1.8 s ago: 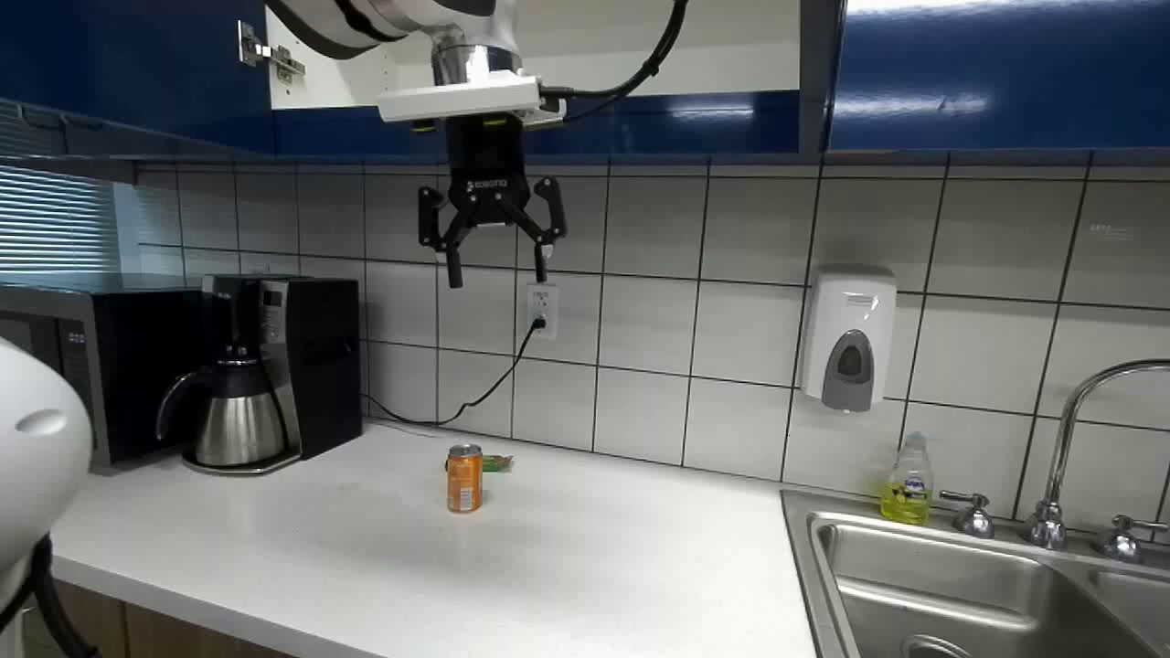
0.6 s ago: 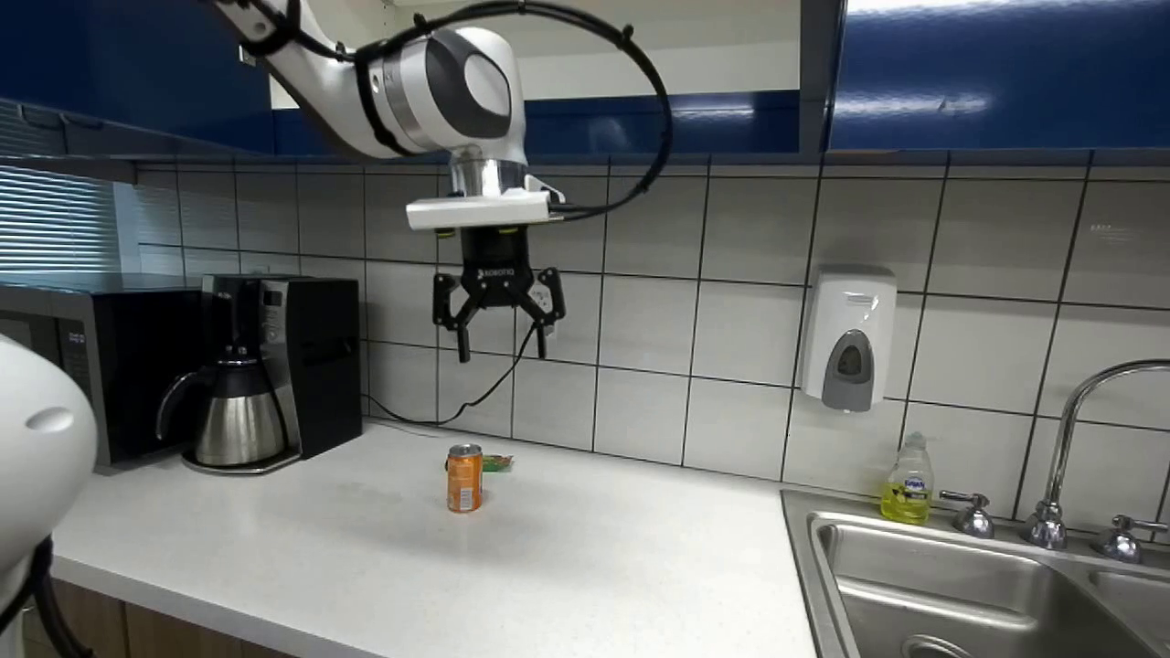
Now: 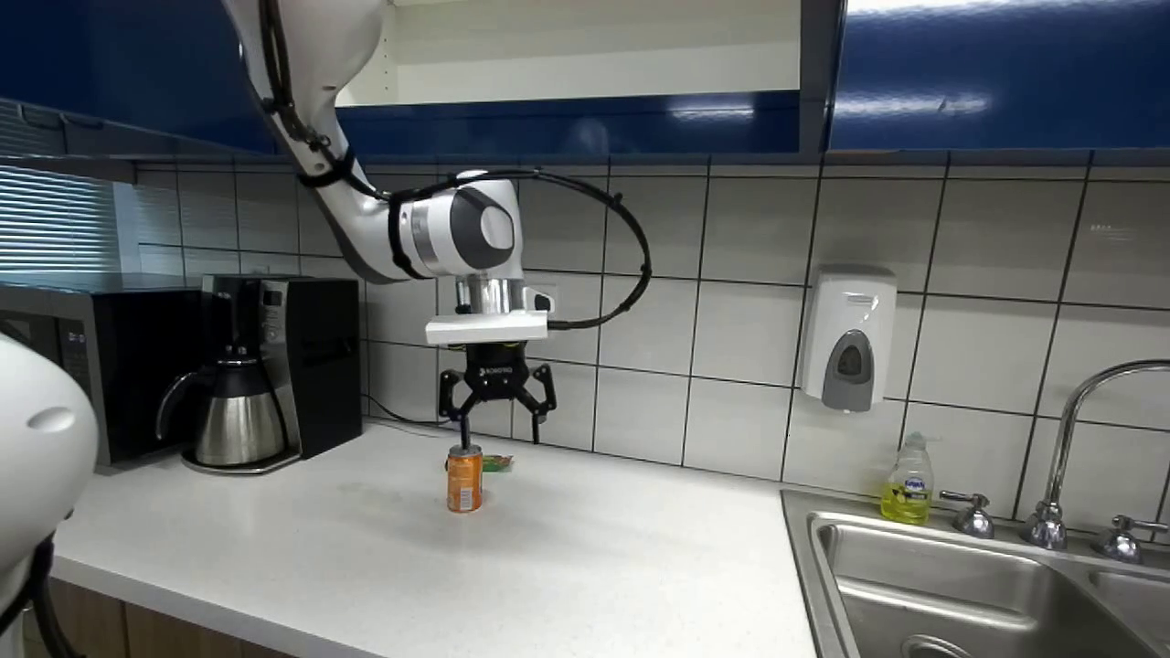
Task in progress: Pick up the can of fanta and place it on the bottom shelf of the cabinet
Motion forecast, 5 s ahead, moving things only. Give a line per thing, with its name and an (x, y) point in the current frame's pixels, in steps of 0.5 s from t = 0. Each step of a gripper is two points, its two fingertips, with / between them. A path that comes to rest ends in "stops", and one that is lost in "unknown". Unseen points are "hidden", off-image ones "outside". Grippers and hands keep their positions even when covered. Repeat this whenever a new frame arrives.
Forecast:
orange Fanta can: (464, 479) (464, 479) (464, 479) (464, 479) (464, 479) (464, 479) (464, 479) (464, 479) (468, 480) (489, 473) (522, 449)
gripper: (535, 442)/(470, 448) (515, 475)/(454, 483) (497, 494)/(440, 503) (492, 485)/(437, 493) (491, 485)/(438, 491) (490, 479)/(439, 484) (490, 473)/(439, 478) (489, 472)/(439, 477) (482, 475)/(448, 478) (507, 472)/(473, 475) (545, 444)/(511, 447)

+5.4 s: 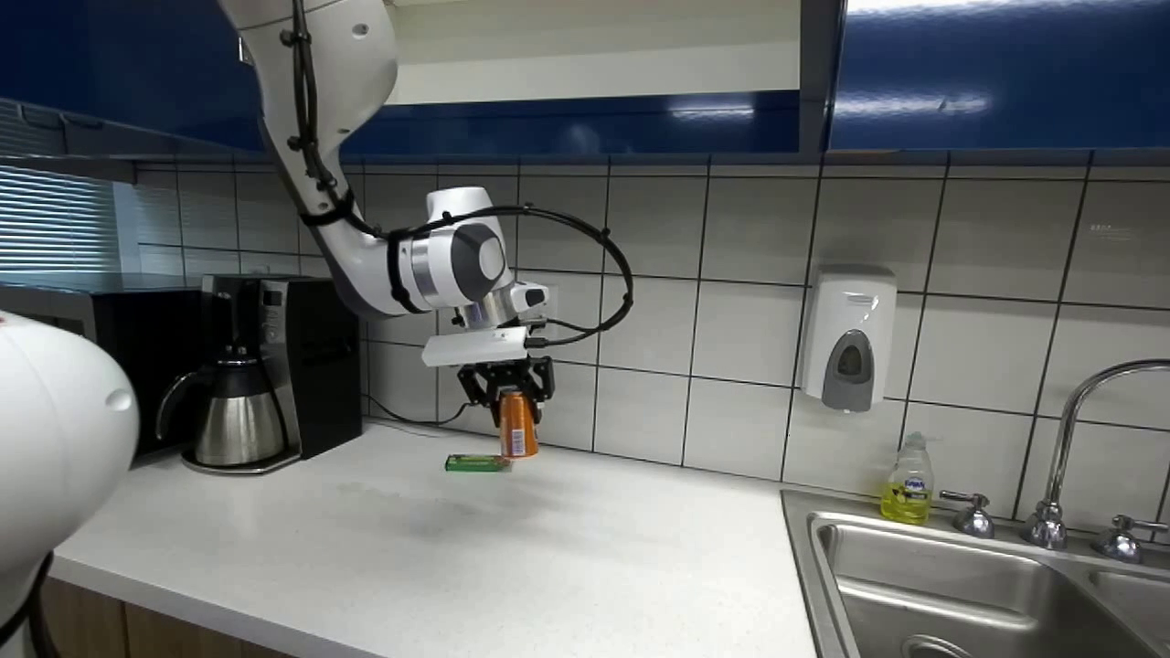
orange Fanta can: (517, 424) (496, 373) (480, 300) (472, 195) (470, 82) (485, 31) (504, 20) (520, 31) (535, 48) (549, 66) (552, 69)
gripper: (537, 420)/(501, 424) (514, 380)/(476, 384) (504, 309)/(465, 313) (499, 195)/(458, 203) (499, 73)/(456, 86) (513, 21)/(472, 35) (529, 3)/(490, 17) (548, 25)/(513, 37) (565, 60)/(531, 70) (576, 70)/(538, 80) (584, 55)/(534, 69)

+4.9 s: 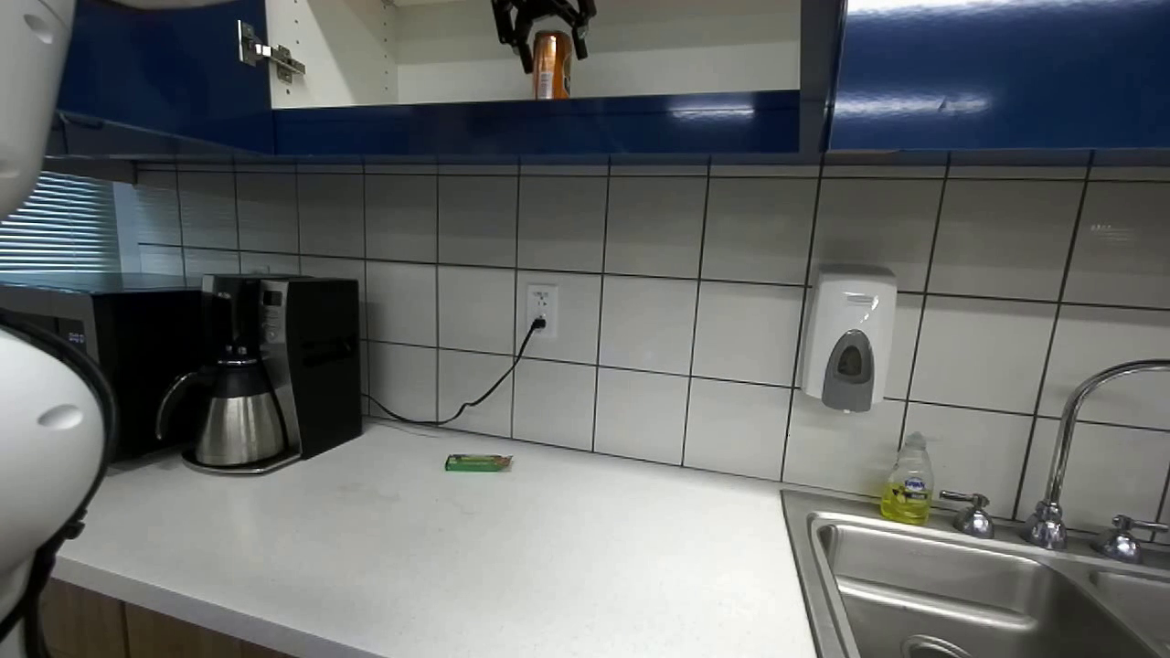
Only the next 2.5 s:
gripper: (584, 58)/(534, 72) (583, 42)/(532, 56) (573, 13)/(517, 29) (535, 6)/(472, 21) (513, 84)/(448, 95) (500, 222)/(435, 229)

